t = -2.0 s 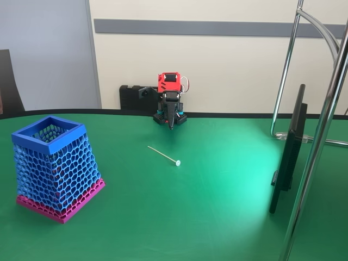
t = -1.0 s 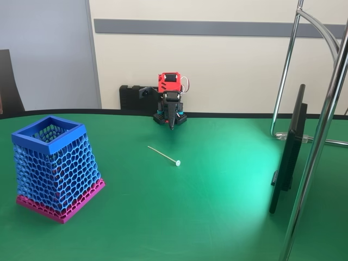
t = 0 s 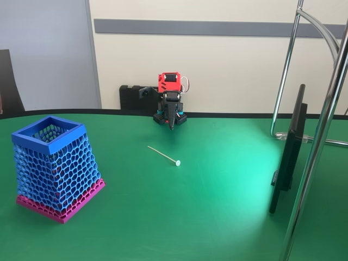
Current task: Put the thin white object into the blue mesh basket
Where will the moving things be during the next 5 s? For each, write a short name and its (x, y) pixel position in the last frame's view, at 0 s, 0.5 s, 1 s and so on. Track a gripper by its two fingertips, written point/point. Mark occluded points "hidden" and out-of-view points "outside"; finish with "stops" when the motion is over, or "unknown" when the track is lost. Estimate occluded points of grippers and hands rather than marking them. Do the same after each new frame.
gripper: (172, 130)/(172, 130) (172, 131)/(172, 131) (175, 125)/(175, 125) (176, 131)/(176, 131) (176, 137)/(176, 137) (174, 147)/(174, 147) (176, 152)/(174, 152) (178, 154)/(177, 154) (179, 155)/(177, 156) (175, 157)/(174, 157) (176, 159)/(173, 160)

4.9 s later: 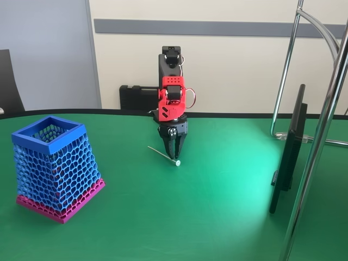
thin white stick with round head: (164, 156) (164, 156) (164, 156) (164, 156) (164, 156) (165, 155) (164, 154) (157, 148) (141, 140) (120, 125) (98, 108)
gripper: (176, 159)/(173, 160) (176, 160)/(173, 161) (177, 161)/(173, 162) (177, 163)/(174, 164) (177, 163)/(175, 164) (177, 163)/(176, 163) (177, 161)/(176, 162) (172, 153)/(171, 154) (156, 143)/(155, 143) (141, 122)/(140, 121) (120, 92)/(119, 91)

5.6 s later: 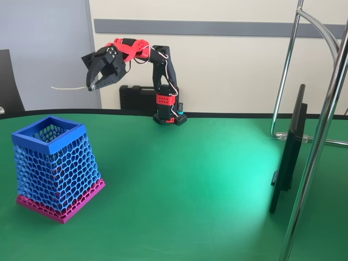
thin white stick with round head: (72, 89) (65, 93) (57, 98) (55, 100) (57, 99) (60, 102) hidden hidden hidden hidden hidden
gripper: (87, 90)/(87, 89) (72, 98)/(71, 97) (60, 98)/(59, 97) (73, 95)/(72, 94) (64, 93)/(62, 92) (51, 80)/(34, 68) (55, 77)/(38, 65) (96, 68)/(89, 64) (154, 67)/(153, 65) (165, 88)/(165, 88) (169, 121)/(169, 121)

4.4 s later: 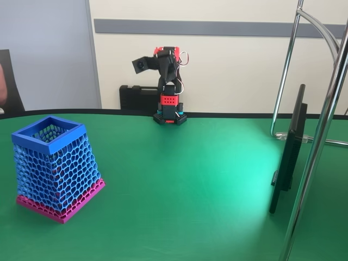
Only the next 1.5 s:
gripper: (164, 81)/(164, 81) (168, 116)/(168, 116) (169, 130)/(169, 130) (169, 130)/(169, 130)

